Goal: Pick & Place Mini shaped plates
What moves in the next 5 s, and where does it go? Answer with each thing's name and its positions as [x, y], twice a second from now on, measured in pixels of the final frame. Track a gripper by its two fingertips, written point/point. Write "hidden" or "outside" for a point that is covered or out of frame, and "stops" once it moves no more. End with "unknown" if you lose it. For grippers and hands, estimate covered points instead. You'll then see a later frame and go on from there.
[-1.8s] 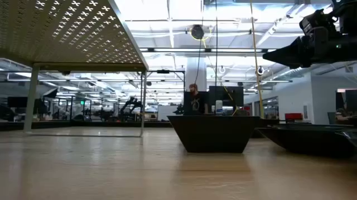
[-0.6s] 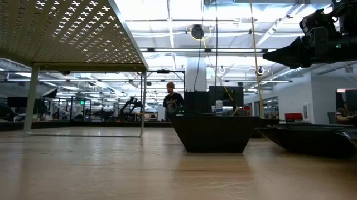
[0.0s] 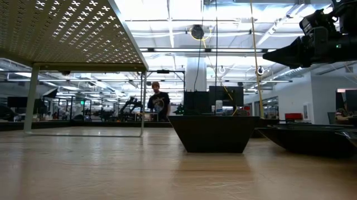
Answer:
robot's right gripper: [265, 67]/[265, 67] [265, 67]/[265, 67] [265, 67]/[265, 67] [265, 67]/[265, 67] [265, 67]/[265, 67] [265, 67]/[265, 67] [265, 66]/[265, 66] [265, 70]/[265, 70] [260, 34]/[260, 41] [302, 92]/[312, 94] [313, 120]/[323, 121]

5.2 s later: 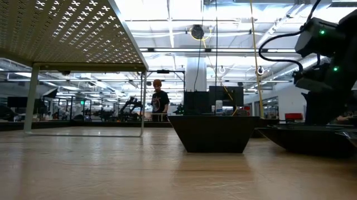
small black square plate: hidden hidden hidden hidden [286, 113] [270, 89] [258, 63] [258, 27] [258, 23] [244, 23] [221, 28]
robot's left gripper: [86, 64]/[78, 58] [86, 64]/[78, 58] [86, 64]/[78, 58] [86, 64]/[78, 58] [86, 64]/[78, 58] [86, 64]/[78, 58] [86, 64]/[78, 58] [86, 64]/[78, 58] [89, 49]/[81, 45] [86, 17]/[77, 8] [94, 31]/[88, 24]
robot's right gripper: [308, 123]/[317, 124] [314, 129]/[321, 130] [311, 128]/[314, 129] [304, 123]/[304, 123] [294, 109]/[294, 109] [269, 79]/[269, 79] [258, 59]/[258, 59] [259, 25]/[259, 25] [260, 25]/[260, 25] [240, 24]/[240, 24] [228, 24]/[228, 24]

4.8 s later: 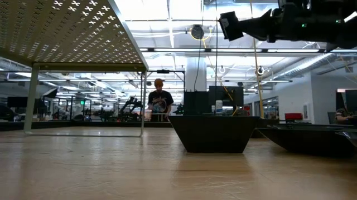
small black square plate: [231, 26] [205, 30] [185, 30] [183, 29] [183, 28] [181, 26] [166, 21] [128, 9] hidden hidden hidden
robot's left gripper: [90, 31]/[83, 23] [104, 30]/[99, 23] [133, 40]/[133, 36] [168, 31]/[171, 27] [169, 34]/[174, 30] [171, 31]/[171, 31] [163, 18]/[163, 18] [115, 16]/[115, 16] [9, 7]/[9, 7] outside outside
robot's right gripper: [232, 23]/[232, 23] [209, 28]/[209, 28] [187, 28]/[187, 28] [188, 25]/[188, 25] [188, 24]/[188, 24] [187, 25]/[188, 25] [187, 31]/[193, 30] [189, 30]/[196, 28] [189, 29]/[197, 27] stops

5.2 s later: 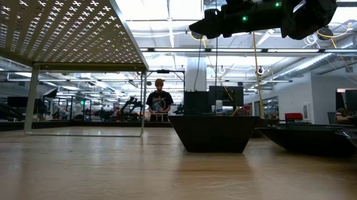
robot's left gripper: outside outside [87, 17]/[80, 14] [108, 40]/[104, 37] [114, 34]/[112, 32] stops
robot's right gripper: [189, 27]/[197, 26] [191, 27]/[198, 28] [241, 54]/[247, 57] [318, 84]/[326, 85] outside outside outside outside outside [301, 89]/[301, 89] [231, 44]/[231, 44]

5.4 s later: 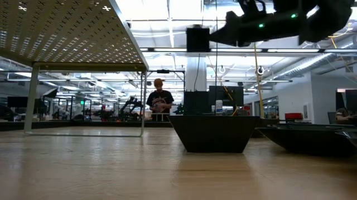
small black square plate: [198, 40] [195, 34] [191, 27] [187, 20] [178, 9] hidden hidden hidden hidden hidden hidden
robot's left gripper: [132, 33]/[132, 28] [169, 25]/[175, 22] [175, 25]/[181, 23] [176, 24]/[180, 23] [170, 12]/[170, 12] outside outside outside outside outside outside
robot's right gripper: [205, 37]/[205, 37] [198, 29]/[198, 29] [198, 24]/[198, 24] [198, 22]/[198, 22] [193, 33]/[196, 34] [190, 53]/[194, 54] [190, 51]/[194, 53] [190, 49]/[194, 51] [190, 49]/[194, 51] [190, 49]/[194, 51] [190, 52]/[194, 55]

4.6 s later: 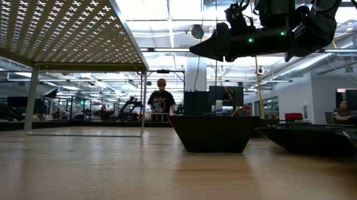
robot's left gripper: outside outside [96, 43]/[91, 39] [100, 14]/[96, 9] [100, 17]/[96, 12] [100, 18]/[96, 13] stops
robot's right gripper: [190, 50]/[194, 52] [190, 54]/[194, 57] [217, 71]/[219, 74] [284, 108]/[288, 108] [300, 125]/[302, 125] [300, 126]/[301, 127] [295, 123]/[296, 126] [296, 128]/[296, 130] [294, 130]/[294, 130] [292, 130]/[292, 129] [286, 128]/[284, 127]

